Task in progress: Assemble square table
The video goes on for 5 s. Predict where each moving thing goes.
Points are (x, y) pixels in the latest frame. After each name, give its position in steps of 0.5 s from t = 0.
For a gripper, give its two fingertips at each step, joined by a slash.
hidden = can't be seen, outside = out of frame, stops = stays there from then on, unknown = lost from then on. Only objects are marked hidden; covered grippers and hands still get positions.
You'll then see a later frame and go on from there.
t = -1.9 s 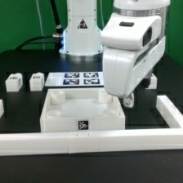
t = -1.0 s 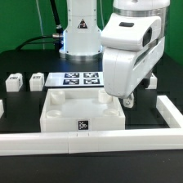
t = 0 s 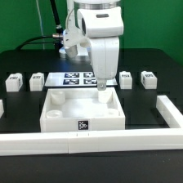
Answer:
white square tabletop: (83, 110) (83, 109) (82, 109) (85, 108) (85, 109) (92, 111) (116, 114) (130, 117) (129, 117) stops
gripper: (101, 87)/(96, 75) (89, 89)/(86, 78) (80, 101)/(78, 88) (79, 95)/(78, 94) (79, 95)/(78, 94) (84, 98)/(84, 96) (110, 102)/(110, 101) (119, 104)/(118, 103) (118, 107)/(116, 101) (119, 110)/(115, 98) (119, 110)/(115, 98)

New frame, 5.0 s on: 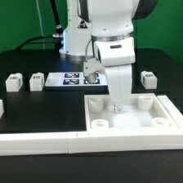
gripper: (119, 110)/(115, 98) (131, 91)/(135, 80) (145, 79)/(159, 71) (143, 78)/(164, 71) (145, 77)/(169, 72) (145, 77)/(168, 73) (142, 74)/(165, 71) (144, 77)/(167, 75) (143, 79)/(164, 77) (146, 80)/(161, 78) (149, 79)/(158, 79)

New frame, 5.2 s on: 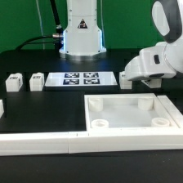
white table leg: (151, 79) (151, 62) (150, 44) (151, 33) (152, 31) (157, 38) (164, 44) (161, 54) (163, 76) (165, 92) (164, 100)
gripper: (149, 79)/(158, 79) (146, 49)/(157, 48) (145, 38)/(157, 37) (143, 23)/(156, 22) (143, 22)/(157, 21) (152, 28)/(168, 26) (155, 34)/(170, 32) (152, 41)/(167, 39) (154, 67)/(170, 64) (157, 83)/(173, 81) (154, 92)/(169, 90)

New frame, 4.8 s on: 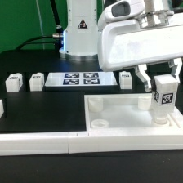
white table leg: (164, 98) (164, 103) (163, 104) (162, 105) (162, 105) (162, 104) (163, 104) (163, 104) (164, 105) stops
gripper: (155, 89)/(170, 87) (154, 96)/(168, 93) (150, 97)/(173, 93) (145, 98)/(178, 92) (144, 96)/(178, 89) (148, 98)/(181, 89) (152, 103)/(180, 96) (156, 101)/(173, 99) (156, 100)/(171, 104) (159, 98)/(168, 104) (161, 93)/outside

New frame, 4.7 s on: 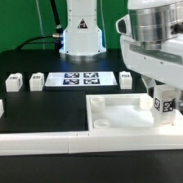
gripper: (157, 97)/(173, 106) (158, 95)/outside (145, 102)/(181, 98) (155, 101)/(176, 99) (157, 100)/(173, 102) (159, 99)/(168, 104) (154, 96)/outside (149, 100)/outside (155, 102)/(177, 100) (155, 101)/(172, 102) (157, 99)/(167, 104)

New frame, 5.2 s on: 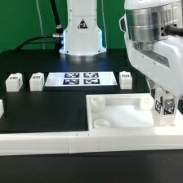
gripper: (158, 99)/(166, 104) (152, 97)/(181, 106) (149, 100)/outside (148, 104)/outside (158, 102)/(175, 102) (159, 101)/(174, 104) (162, 100)/(172, 106) (166, 100)/(170, 107) (167, 99)/(168, 107) (167, 96)/(169, 111) (172, 70)/(178, 81)

